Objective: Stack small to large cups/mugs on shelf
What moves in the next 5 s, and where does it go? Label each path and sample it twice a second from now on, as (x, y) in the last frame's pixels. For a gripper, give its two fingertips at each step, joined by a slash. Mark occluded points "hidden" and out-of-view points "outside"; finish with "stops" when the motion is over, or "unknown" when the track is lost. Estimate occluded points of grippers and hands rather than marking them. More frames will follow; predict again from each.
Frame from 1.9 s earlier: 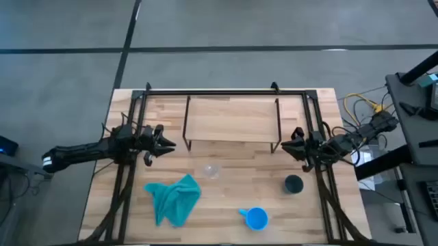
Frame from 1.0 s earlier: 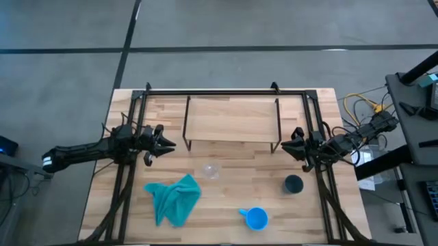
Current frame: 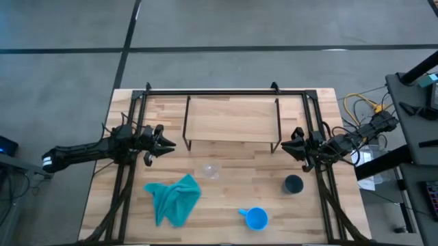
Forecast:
robot's left gripper: (176, 147)/(175, 150) (176, 147)/(175, 150) (176, 147)/(175, 150) (176, 138)/(175, 141) (176, 135)/(174, 138) (190, 130)/(189, 133) (199, 139)/(198, 142) (204, 153)/(203, 156) (206, 158)/(206, 161) (209, 159)/(210, 162) (213, 149)/(213, 152)
robot's right gripper: (282, 147)/(281, 144) (282, 147)/(281, 144) (281, 142)/(280, 140) (286, 137)/(285, 136) (289, 134)/(288, 132) (285, 142)/(284, 141) (286, 150)/(285, 147) (284, 165)/(284, 162) (270, 174)/(270, 171) (264, 177)/(264, 174) (280, 169)/(280, 166)

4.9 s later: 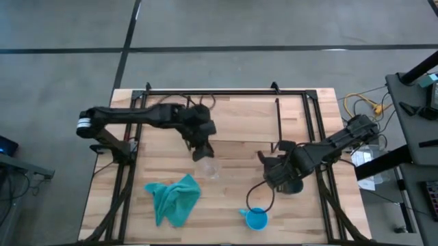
dark teal cup: (292, 184) (292, 184) (292, 184) (292, 184) (292, 184) (292, 184) (292, 183) (268, 145) (256, 117) (261, 115) (265, 116)
robot's left gripper: (214, 152)/(214, 156) (206, 139)/(204, 144) (200, 138)/(198, 143) (201, 139)/(199, 143) (201, 139)/(199, 143) (201, 139)/(199, 143) (201, 139)/(199, 143) (202, 133)/(200, 138) (196, 120)/(195, 125) (193, 123)/(192, 128) (193, 123)/(192, 128)
robot's right gripper: (279, 170)/(279, 166) (283, 172)/(284, 169) (290, 177)/(290, 174) (291, 180)/(291, 176) (293, 179)/(293, 173) (290, 180)/(290, 177) (291, 178)/(291, 178) (271, 137)/(271, 137) (258, 109)/(258, 109) (263, 108)/(263, 108) (271, 113)/(271, 113)

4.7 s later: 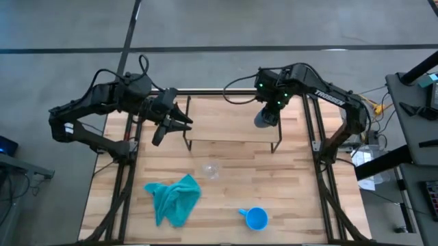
robot's left gripper: (193, 123)/(192, 128) (193, 123)/(192, 128) (193, 122)/(192, 127) (194, 121)/(193, 127) (194, 121)/(193, 127) (191, 127)/(190, 132) (200, 143)/(199, 147) (207, 161)/(206, 165) (213, 173)/(212, 177) (212, 169)/(212, 173) (211, 173)/(211, 177)
robot's right gripper: (268, 111)/(268, 111) (270, 113)/(270, 113) (269, 110)/(269, 109) (264, 107)/(265, 106) (262, 104)/(264, 98) (268, 122)/(270, 118) (275, 157)/(276, 152) (275, 176)/(275, 171) (271, 177)/(272, 172) stops

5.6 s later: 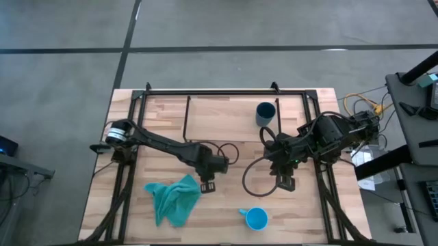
clear plastic cup: (211, 170) (203, 163) (203, 144) (203, 124) (200, 124) (201, 122) (201, 119) stops
robot's left gripper: (211, 176)/(211, 177) (204, 166)/(204, 166) (202, 134)/(202, 134) (204, 128)/(204, 128) (199, 127)/(199, 127) (201, 130)/(201, 130) (201, 123)/(201, 123) (203, 121)/(203, 123) (208, 112)/(209, 117) (212, 124)/(212, 129) (218, 136)/(216, 142)
robot's right gripper: (271, 174)/(271, 170) (271, 174)/(271, 170) (265, 167)/(266, 162) (246, 158)/(246, 154) (241, 156)/(242, 151) (238, 148)/(240, 144) (238, 148)/(240, 145) (238, 148)/(240, 144) (238, 147)/(240, 144) (250, 166)/(251, 162) (260, 188)/(260, 185)

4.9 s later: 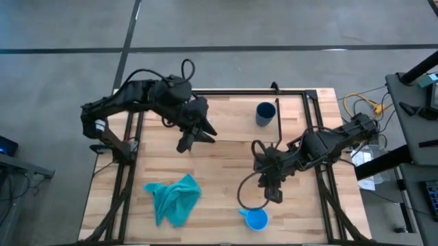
bright blue mug: (255, 218) (255, 218) (255, 218) (258, 214) (258, 212) (259, 211) (259, 209) (255, 188) (243, 136) (235, 114) (232, 115)
robot's left gripper: (216, 136)/(215, 141) (217, 147)/(214, 153) (223, 165)/(220, 172) (223, 165)/(219, 172) (223, 165)/(219, 172) (223, 165)/(219, 172) (222, 165)/(218, 171) (217, 161)/(213, 168) (210, 148)/(207, 155) (202, 136)/(199, 143) (200, 126)/(198, 133)
robot's right gripper: (259, 186)/(259, 183) (257, 200)/(258, 197) (257, 209)/(257, 206) (256, 214)/(256, 211) (257, 205)/(257, 201) (257, 204)/(257, 199) (259, 201)/(259, 198) (259, 176)/(259, 176) (246, 107)/(246, 107) (242, 101)/(242, 101) (236, 107)/(236, 107)

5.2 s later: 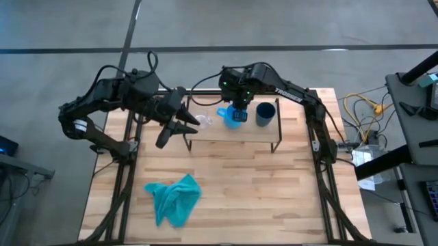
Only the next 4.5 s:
robot's left gripper: (200, 125)/(198, 131) (200, 123)/(198, 129) (200, 123)/(199, 129) (190, 124)/(190, 130) (153, 99)/(153, 105) (122, 106)/(121, 111) (129, 116)/(128, 121) (146, 124)/(145, 129) (154, 127)/(153, 132) (161, 131)/(160, 136)
robot's right gripper: (235, 107)/(235, 107) (234, 107)/(234, 102) (237, 96)/(239, 90) (270, 85)/(273, 80) (315, 84)/(316, 78) (333, 97)/(333, 90) (326, 119)/(324, 113) (311, 129)/(309, 123) (303, 133)/(301, 127) (292, 138)/(291, 133)

